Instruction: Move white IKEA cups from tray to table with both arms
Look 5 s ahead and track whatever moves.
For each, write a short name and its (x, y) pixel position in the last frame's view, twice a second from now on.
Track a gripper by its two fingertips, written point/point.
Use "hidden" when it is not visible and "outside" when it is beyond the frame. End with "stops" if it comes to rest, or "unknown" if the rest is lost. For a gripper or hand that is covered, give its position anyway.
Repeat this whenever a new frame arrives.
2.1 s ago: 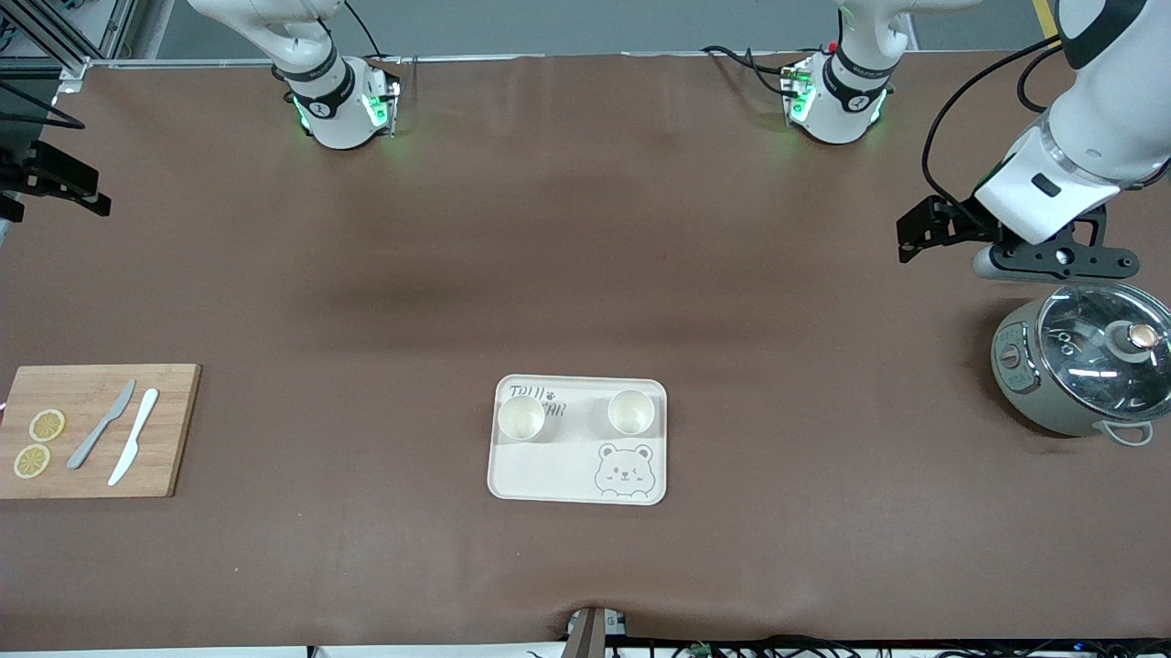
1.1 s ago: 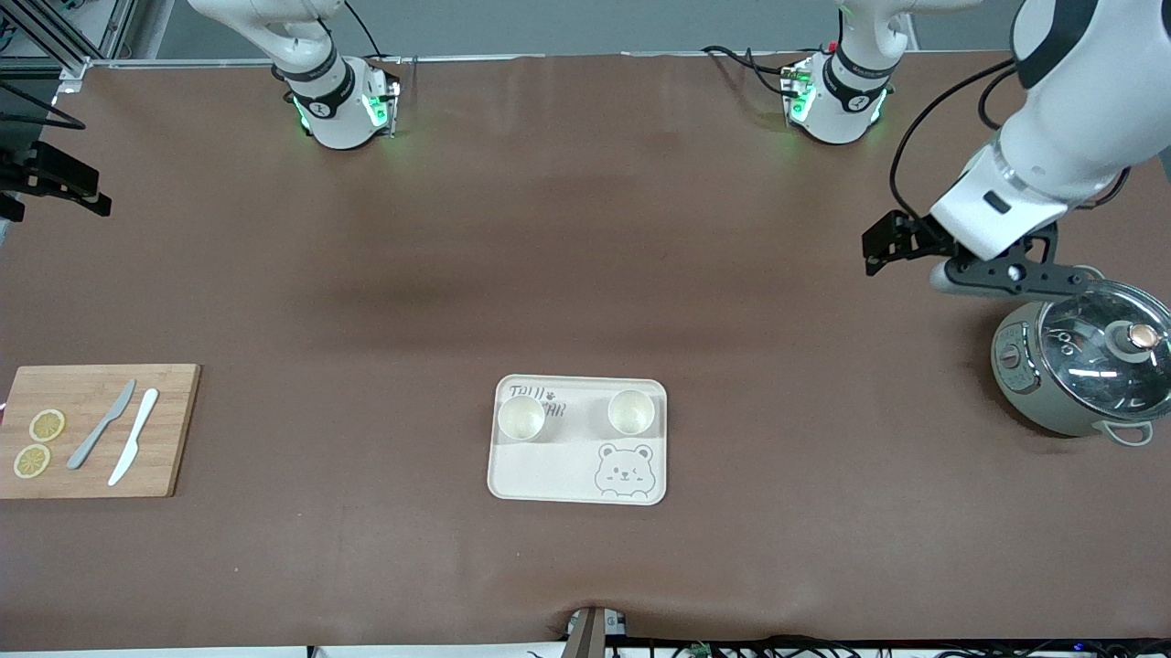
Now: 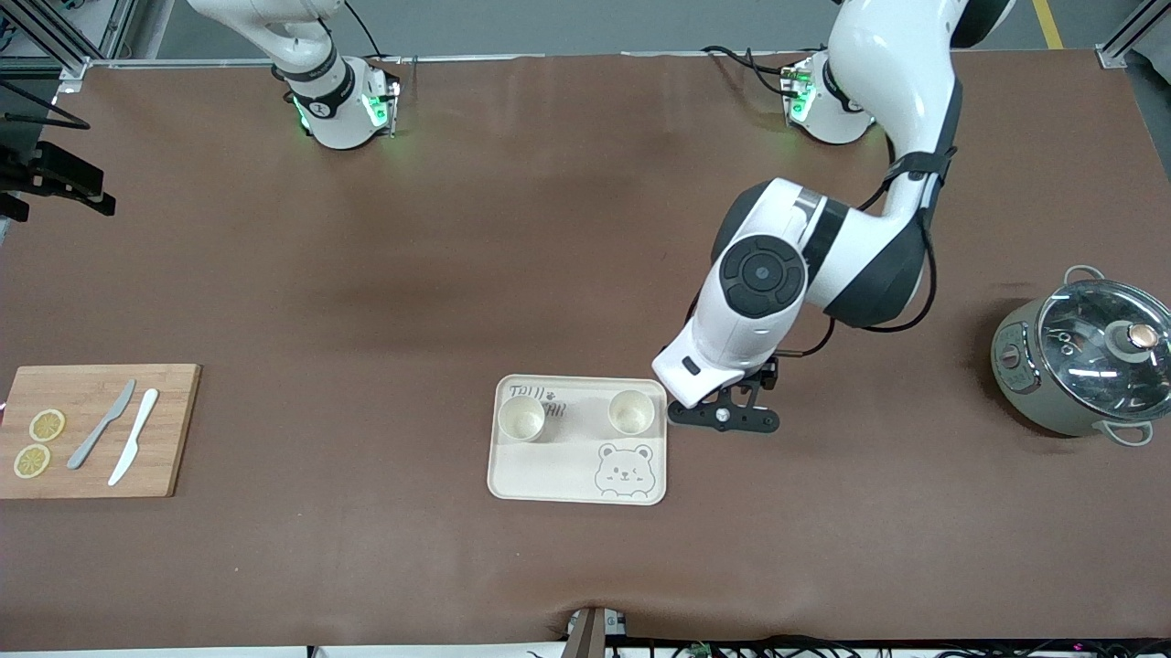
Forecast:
white cup: (631, 413) (631, 413) (631, 413) (631, 413) (631, 413) (631, 413) (631, 413) (627, 416) (630, 406) (690, 359) (763, 318)
robot's left gripper: (678, 380)/(740, 386) (658, 413)/(716, 419) (636, 428)/(690, 433) (629, 423)/(682, 428) (627, 418)/(678, 422) (625, 419)/(675, 423) (630, 419)/(656, 421) (640, 423)/(642, 423) (645, 415)/(648, 415) (717, 365)/(719, 366) (787, 321)/(789, 321)
robot's right gripper: (30, 214)/(111, 208) (31, 214)/(111, 208) (33, 215)/(114, 209) (35, 218)/(115, 212) (39, 223)/(118, 217) (40, 224)/(119, 218) (43, 227)/(121, 221) (48, 236)/(125, 231) (61, 255)/(135, 251) (67, 260)/(139, 255) (143, 285)/(206, 278)

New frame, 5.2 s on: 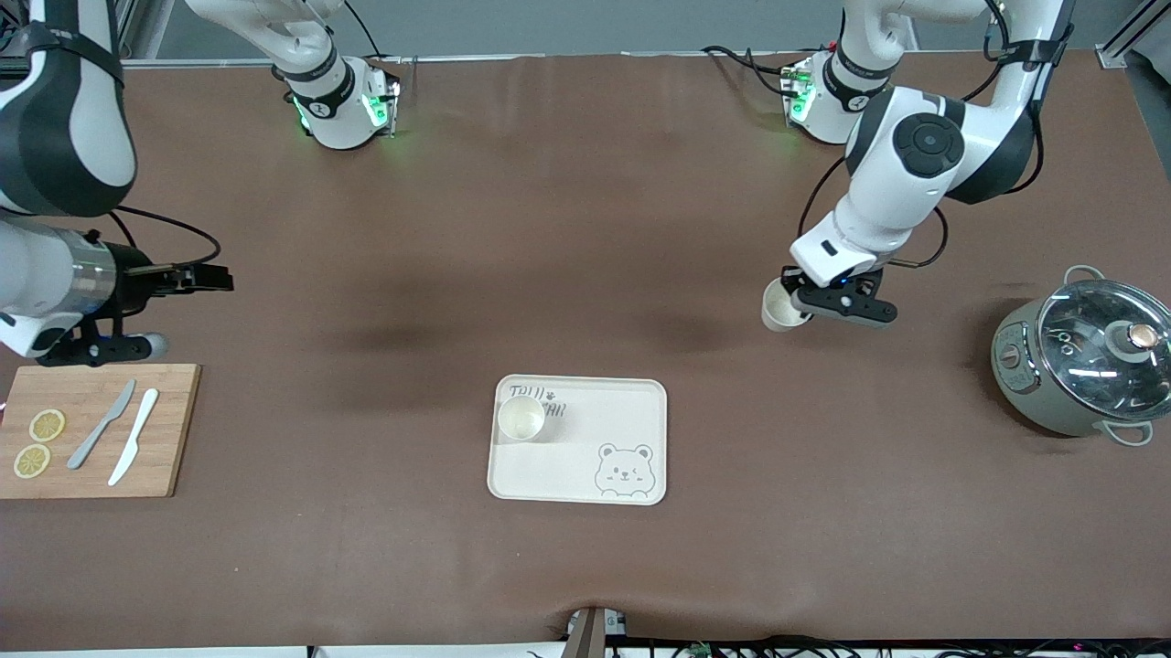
white cup: (785, 305) (816, 297) (820, 301) (817, 307) (810, 310) stops
white cup: (521, 419) (521, 419) (521, 419) (521, 419) (521, 419) (521, 419) (521, 419) (521, 419) (523, 416) (512, 411) (481, 405)
robot's left gripper: (804, 314)/(806, 314) (833, 305)/(835, 305) (840, 309)/(842, 310) (834, 316)/(835, 316) (825, 317)/(827, 318) (820, 323)/(822, 324) (804, 319)/(833, 327) (809, 319)/(852, 331) (805, 317)/(854, 332) (818, 305)/(872, 320) (822, 317)/(880, 330)
robot's right gripper: (166, 288)/(229, 283) (199, 295)/(259, 297) (272, 322)/(329, 333) (349, 337)/(399, 360) (397, 354)/(442, 383) (446, 365)/(485, 397) (472, 377)/(505, 413) (484, 382)/(512, 415) (511, 393)/(523, 407) (510, 403)/(511, 404) (479, 396)/(480, 397)

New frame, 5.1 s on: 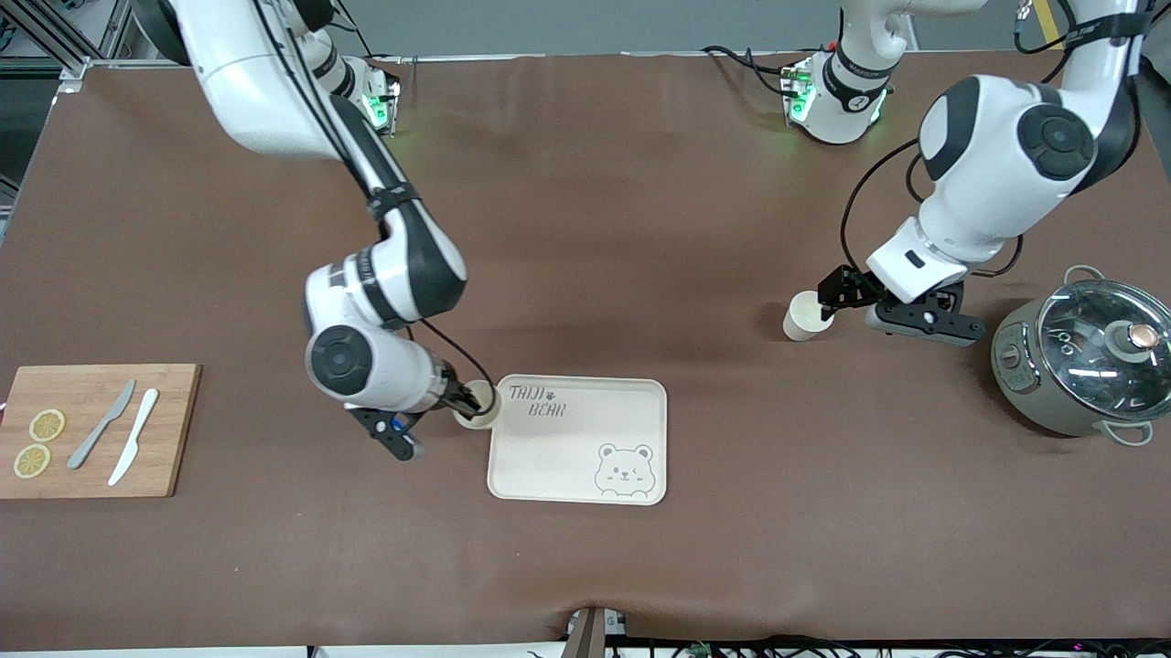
white cup: (476, 404) (407, 385) (346, 371) (306, 365) (284, 362) (270, 361) stops
robot's left gripper: (824, 317)/(884, 329) (857, 296)/(923, 309) (884, 291)/(957, 301) (891, 283)/(967, 294) (894, 269)/(970, 278) (890, 259)/(965, 270) stops
robot's right gripper: (466, 392)/(467, 393) (399, 377)/(400, 377) (326, 364)/(327, 365) (279, 360)/(280, 361) (260, 360)/(260, 360) (245, 359)/(246, 359) (230, 356)/(255, 356) (198, 355)/(247, 354) (146, 368)/(201, 367) (101, 380)/(165, 376) (74, 353)/(143, 346)

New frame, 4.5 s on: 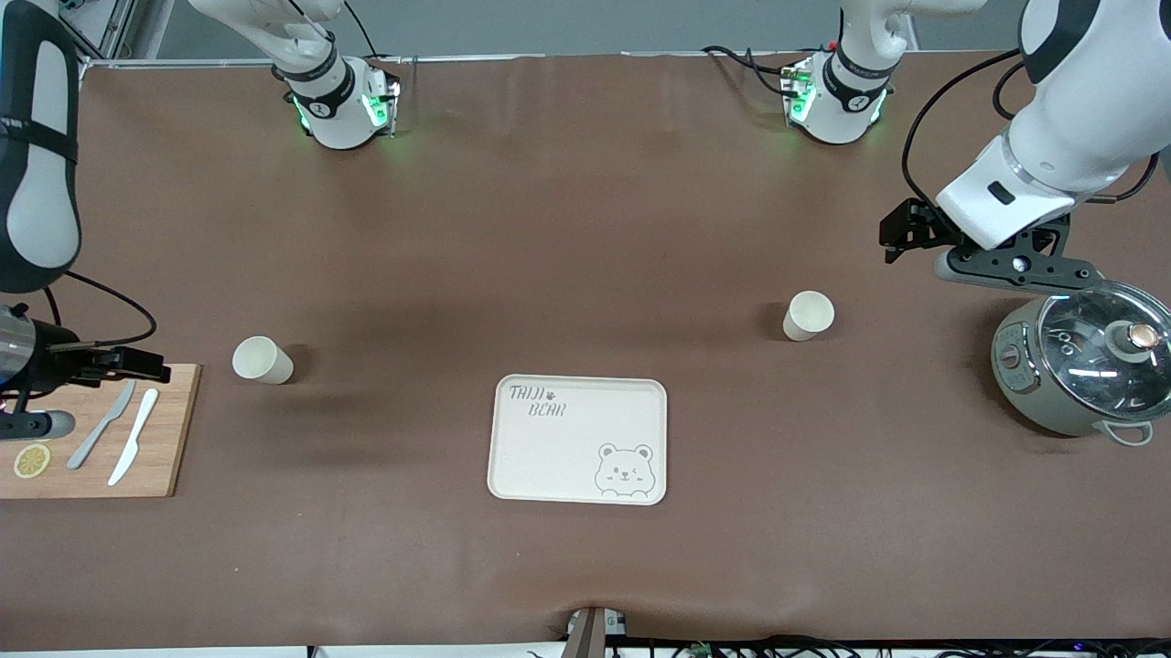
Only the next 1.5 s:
robot's right gripper: (100, 381)/(165, 376) (73, 351)/(143, 345) (55, 293)/(129, 288) (62, 266)/(137, 259)

